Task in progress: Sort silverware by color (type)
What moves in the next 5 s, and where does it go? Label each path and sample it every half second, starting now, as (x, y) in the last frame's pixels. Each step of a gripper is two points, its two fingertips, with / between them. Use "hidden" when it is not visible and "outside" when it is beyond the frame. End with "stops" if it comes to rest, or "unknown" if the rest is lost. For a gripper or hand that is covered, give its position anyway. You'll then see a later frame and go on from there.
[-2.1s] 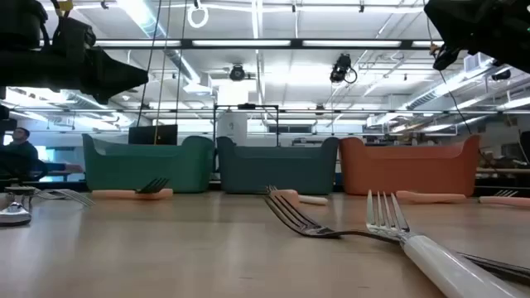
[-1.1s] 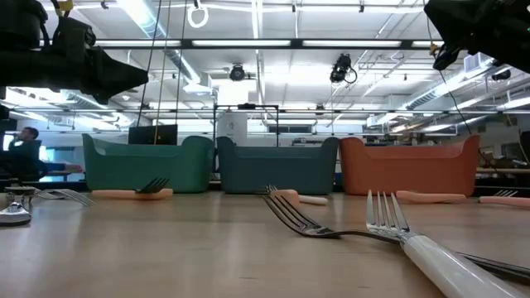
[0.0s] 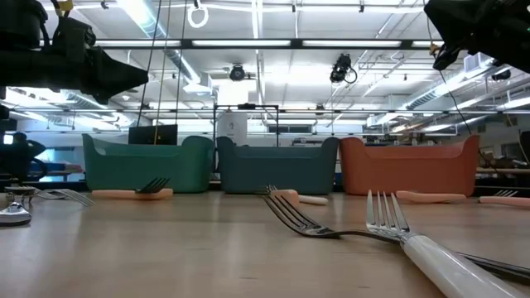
robot's left gripper: (148, 79)/(147, 75) (148, 80)/(147, 75) (148, 80)/(147, 75) (148, 79)/(147, 75) (148, 79)/(147, 74) (148, 80)/(147, 72) (146, 87)/(147, 77) (134, 40)/(132, 29) (136, 6)/outside (161, 22)/(163, 12) (172, 39)/(174, 30)
robot's right gripper: (428, 6)/(424, 10) (428, 6)/(424, 10) (428, 6)/(424, 10) (428, 6)/(424, 10) (419, 18)/(416, 23) (423, 12)/(420, 17) (422, 25)/(421, 29) (428, 11)/(426, 18) outside/(377, 9) (317, 40)/(318, 51) (282, 77)/(285, 89)

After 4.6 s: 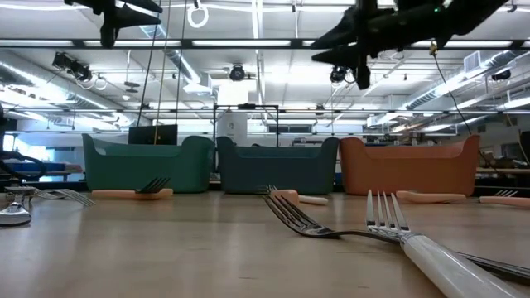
peach-handled fork: (455, 197) (455, 197) (455, 197) (455, 197) (455, 197) (455, 197) (458, 197) (449, 185) (387, 147) (299, 101) (289, 102)
robot's left gripper: (163, 24)/(165, 15) (174, 44)/(177, 35) (181, 56)/(184, 47) (182, 50)/(184, 41) stops
robot's right gripper: (309, 49)/(311, 60) (277, 85)/(281, 96) (278, 120)/(283, 133) (383, 127)/(384, 139) (430, 157)/(420, 161) (430, 191)/(420, 191) (432, 205)/(422, 204) (432, 206)/(427, 206) (364, 145)/(362, 147) (266, 67)/(269, 70) (277, 78)/(280, 80)

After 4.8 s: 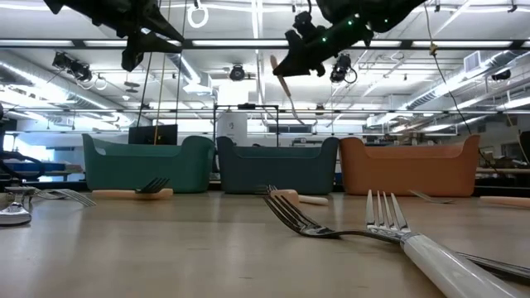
peach-handled fork: (289, 94) (288, 114) (287, 134) hidden hidden hidden hidden hidden hidden hidden hidden
peach-handled fork: (106, 195) (106, 195) (106, 195) (106, 195) (106, 195) (106, 195) (106, 195) (106, 195) (106, 195) (107, 195) (117, 195)
dark metal fork: (116, 190) (116, 190) (116, 190) (116, 190) (116, 190) (116, 190) (116, 190) (116, 190) (116, 190) (117, 190) (130, 191)
robot's left gripper: (182, 51)/(184, 42) (182, 51)/(184, 42) (182, 51)/(184, 42) (182, 51)/(184, 42) (177, 55)/(179, 46) (154, 80)/(152, 73) (146, 144)/(145, 140) (135, 176)/(134, 174) (130, 184)/(129, 183) (130, 192)/(128, 191) (140, 196)/(136, 195)
robot's right gripper: (274, 72)/(277, 74) (276, 94)/(279, 96) (275, 105)/(278, 107) (282, 114)/(285, 116) (273, 66)/(277, 70) (282, 16)/(285, 23) (287, 29)/(289, 36) (290, 36)/(293, 42) (292, 37)/(294, 44) (295, 41)/(297, 48) (295, 42)/(297, 48)

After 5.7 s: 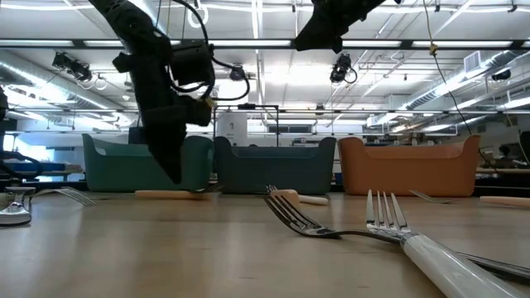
dark metal fork: (170, 191) (170, 191) (174, 192) (174, 172) (169, 134) (163, 97) (148, 143) hidden hidden hidden hidden
robot's left gripper: (177, 181)/(178, 181) (174, 180)/(168, 180) (175, 198)/(168, 200) (167, 202)/(166, 202) (177, 144)/(177, 144) (162, 97)/(163, 97) (148, 146)/(148, 146) (153, 149)/(153, 151) (162, 113)/(163, 113) (194, 84)/(196, 82) (205, 73)/(210, 71)
robot's right gripper: (295, 42)/(297, 48) (295, 42)/(297, 48) (295, 42)/(297, 49) (296, 43)/(298, 50) (296, 43)/(298, 50) (295, 42)/(297, 49) (295, 42)/(297, 48) (293, 38)/(295, 45) (313, 48)/(316, 57) (336, 97)/(342, 101) (347, 114)/(353, 115)

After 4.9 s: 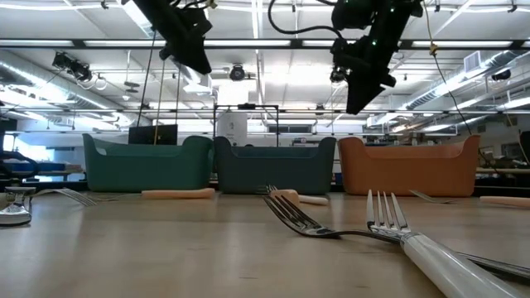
robot's left gripper: (206, 73)/(210, 71) (199, 77)/(204, 75) (194, 79)/(198, 78) (195, 74)/(199, 73) stops
robot's right gripper: (348, 114)/(354, 115) (321, 111)/(325, 115) (301, 115)/(306, 119) (303, 98)/(307, 101) (360, 103)/(365, 108) (413, 104)/(416, 109) (452, 139)/(455, 143) (467, 184)/(470, 186) (470, 201)/(473, 201) (464, 195)/(470, 198) (466, 204)/(471, 205)

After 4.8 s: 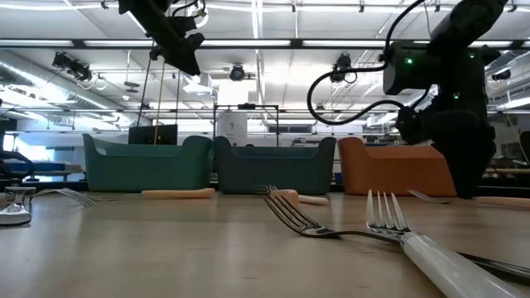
peach-handled fork: (481, 200) (481, 199) (483, 199) (454, 164) (316, 103) (307, 120) (301, 129) hidden hidden hidden hidden
robot's left gripper: (195, 74)/(199, 74) (195, 74)/(199, 74) (195, 74)/(199, 74) (195, 74)/(199, 74) (195, 74)/(200, 73) (201, 72)/(205, 71) (201, 72)/(205, 71) (202, 79)/(206, 76) (182, 79)/(177, 76) (139, 71)/(123, 60) (75, 112)/(45, 100)
robot's right gripper: (464, 199)/(468, 201) (462, 209)/(467, 209) (470, 212)/(472, 212) (414, 164)/(415, 165) (306, 91)/(307, 92) (288, 101)/(288, 101) (292, 119)/(294, 120) (292, 86)/(295, 90) (309, 23)/(312, 28) (319, 25)/(322, 31) (320, 26)/(322, 33)

